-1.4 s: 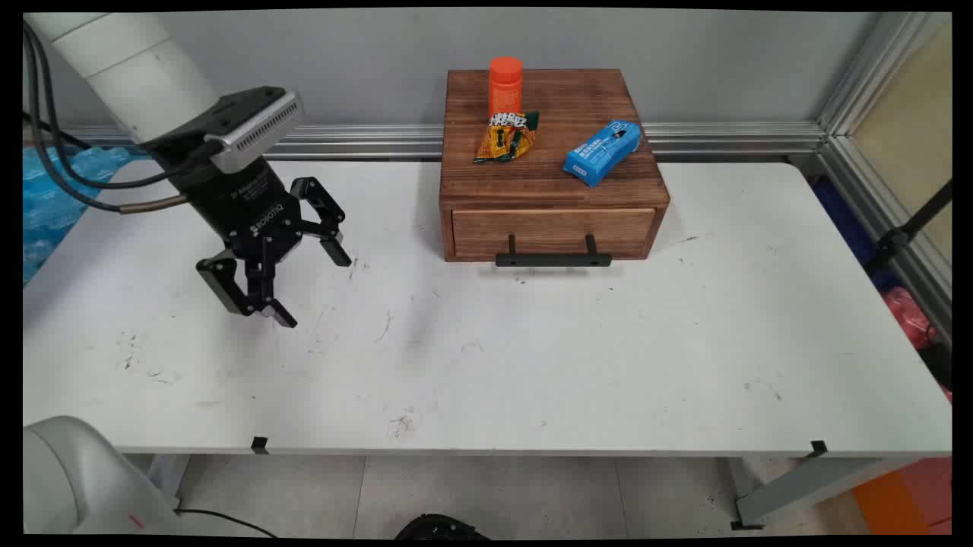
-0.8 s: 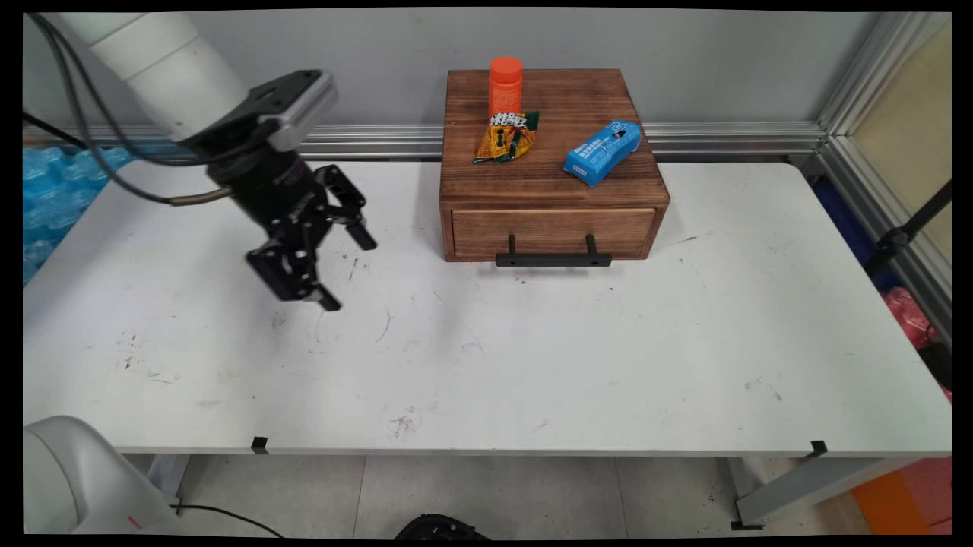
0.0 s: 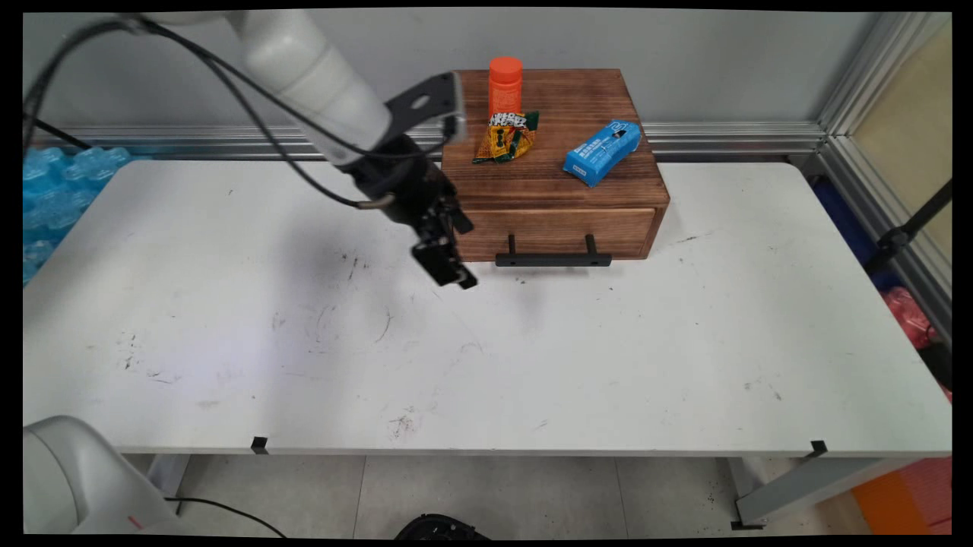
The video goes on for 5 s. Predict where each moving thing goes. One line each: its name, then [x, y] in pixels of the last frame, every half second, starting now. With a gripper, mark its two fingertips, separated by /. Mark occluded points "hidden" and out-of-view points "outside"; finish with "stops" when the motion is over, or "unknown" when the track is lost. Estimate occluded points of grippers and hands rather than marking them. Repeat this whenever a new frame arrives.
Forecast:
wooden drawer with black handle: [544, 176] [544, 176] [544, 176] [544, 176] [544, 176] [546, 185] [548, 200] [550, 216] [553, 232] [554, 247] [557, 265]
black two-finger gripper: [467, 228]/[470, 284] [508, 235]/[518, 289] [535, 243]/[549, 295] [545, 250]/[561, 303] [549, 257]/[567, 311] [552, 269]/[570, 325] [550, 290]/[567, 350] [548, 311]/[565, 376] [546, 333]/[563, 406] [547, 356]/[562, 433] [549, 380]/[566, 462]

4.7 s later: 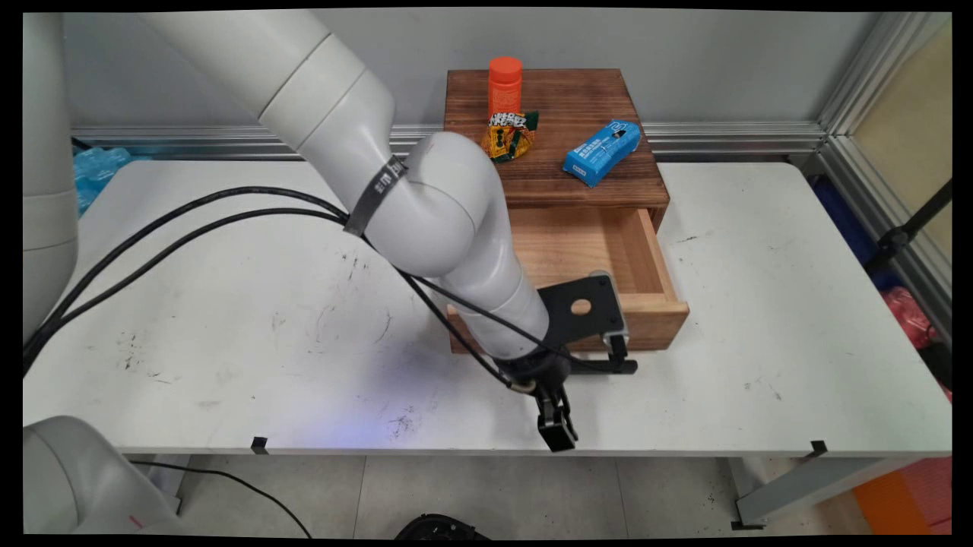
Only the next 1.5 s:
wooden drawer with black handle: [555, 252] [558, 270] [561, 286] [562, 296]
black two-finger gripper: [547, 363]/[562, 442] [550, 387]/[568, 471] [555, 413]/[573, 501] [558, 428]/[576, 520]

